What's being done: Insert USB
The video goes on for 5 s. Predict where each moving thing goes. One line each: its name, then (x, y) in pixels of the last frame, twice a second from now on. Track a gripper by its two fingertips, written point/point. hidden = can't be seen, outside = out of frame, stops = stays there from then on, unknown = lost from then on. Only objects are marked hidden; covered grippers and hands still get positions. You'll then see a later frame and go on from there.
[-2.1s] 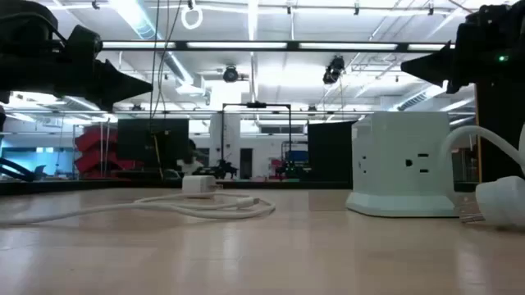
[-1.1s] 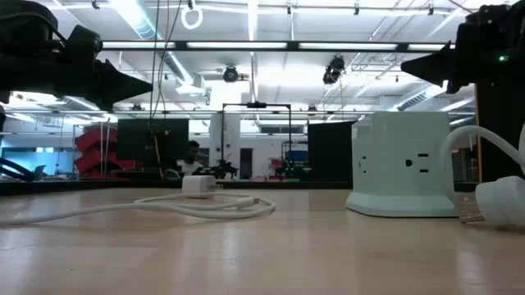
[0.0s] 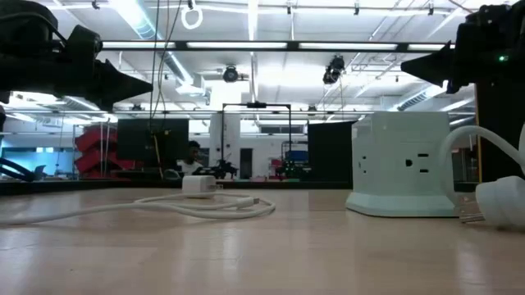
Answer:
robot's left gripper: (152, 88)/(152, 88) (152, 89)/(152, 88) (152, 88)/(152, 88) (152, 88)/(152, 88) (150, 61)/(150, 61) (131, 0)/outside (172, 27)/(172, 27) (234, 67)/(234, 67) (243, 104)/(243, 104) (246, 99)/(246, 99) (255, 56)/(255, 56)

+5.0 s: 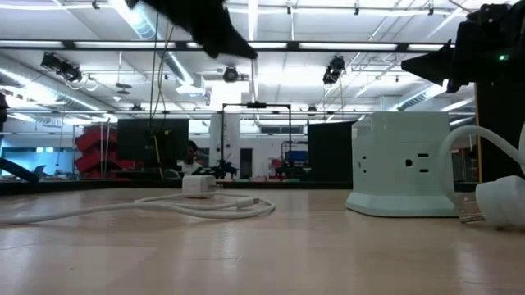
white USB cable: (185, 209) (185, 209) (185, 209) (185, 209) (184, 209) (182, 210) (182, 210) (184, 209) (191, 205) (206, 195) (232, 174)
robot's left gripper: (255, 56)/(255, 56) (171, 64)/(171, 64) outside outside outside outside outside outside outside outside (155, 91)/(154, 91)
robot's right gripper: (401, 65)/(401, 66) (401, 64)/(402, 65) (402, 62)/(402, 63) (402, 62)/(402, 63) (402, 62)/(402, 63) (402, 61)/(402, 62) (402, 61)/(402, 62) (402, 59)/(402, 60) (402, 59)/(403, 60) (402, 59)/(403, 60) (410, 37)/(410, 38)

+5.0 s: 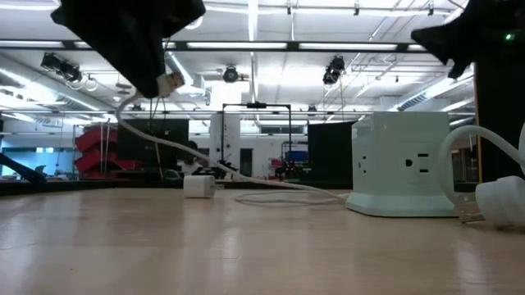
white USB cable: (234, 173) (211, 186) (204, 194) (216, 188) (231, 180) (238, 177) (238, 176) (238, 177) (241, 172) (248, 161) (259, 150)
robot's left gripper: (156, 92)/(156, 92) (101, 135)/(101, 135) (86, 155)/(86, 155) (109, 147)/(109, 148) (183, 101)/(183, 101) (198, 87)/(198, 87) (202, 84)/(202, 84) (199, 85)/(199, 85) (200, 84)/(200, 84) (167, 37)/(163, 33) outside
robot's right gripper: (412, 32)/(412, 34) (405, 28)/(404, 31) (318, 5)/(318, 8) (237, 57)/(238, 59) (219, 72)/(221, 80) (200, 70)/(208, 83) (207, 86)/(208, 88) (203, 76)/(205, 80) (203, 78)/(204, 79) (204, 64)/(204, 64) (200, 1)/(200, 1)

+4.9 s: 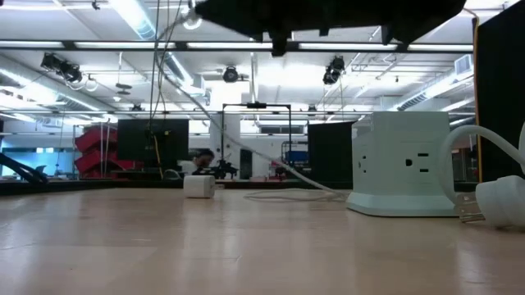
white USB cable: (253, 152) (277, 143) (281, 143) (281, 141) (279, 143) (281, 142) (283, 141) (283, 141) (279, 142) stops
robot's left gripper: outside (159, 8)/outside outside outside outside outside outside outside outside outside outside
robot's right gripper: (199, 10)/(199, 10) outside outside outside outside outside outside outside outside stops

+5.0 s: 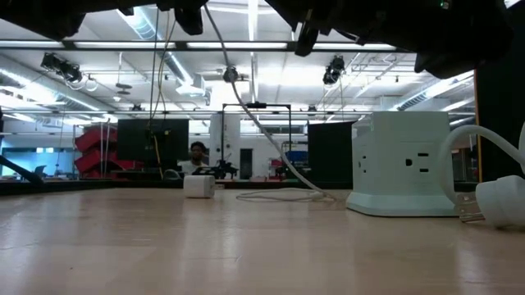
white USB cable: (276, 143) (249, 143) (212, 162) (195, 172) (196, 174) (200, 172) (207, 165) (214, 159) (224, 153) (234, 148) (241, 146)
white USB wall charger: (199, 186) (199, 186) (198, 186) (198, 186) (197, 186) (208, 165) (238, 111) (269, 57) (269, 46) (261, 45) (259, 43)
robot's left gripper: outside outside (174, 5)/(174, 5) (138, 48)/(138, 48) (138, 52)/(138, 52) (139, 54)/(139, 54) (136, 60)/(136, 60) (156, 18)/(156, 18) outside outside outside
robot's right gripper: outside outside (206, 63)/(214, 72) (215, 132)/(224, 139) (192, 180)/(203, 180) (192, 193)/(198, 193) (211, 123)/(214, 128) (263, 49)/(254, 65) (273, 12)/(260, 34) (259, 40)/(250, 61) (261, 38)/(251, 59)

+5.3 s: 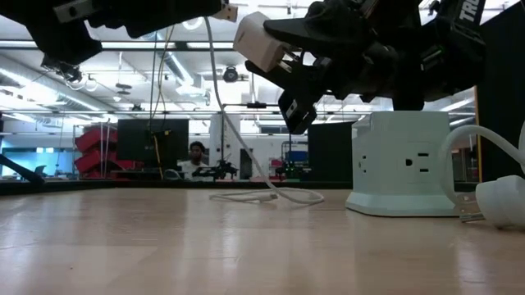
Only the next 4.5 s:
white USB wall charger: (260, 42) (260, 43) (255, 51) (250, 65) (246, 72) stops
robot's left gripper: (223, 2)/(223, 2) (232, 19)/(232, 19) (229, 37)/(229, 37) (228, 66)/(228, 66) (232, 67)/(232, 67) (233, 61)/(229, 67) (223, 48)/(215, 63) (203, 52)/(194, 64) (213, 57)/(206, 64) (209, 60)/(209, 60)
robot's right gripper: (262, 37)/(252, 58) (261, 36)/(250, 58) (249, 41)/(242, 63) (238, 63)/(236, 84) (234, 73)/(234, 91) (235, 70)/(234, 88) (234, 65)/(233, 83) stops

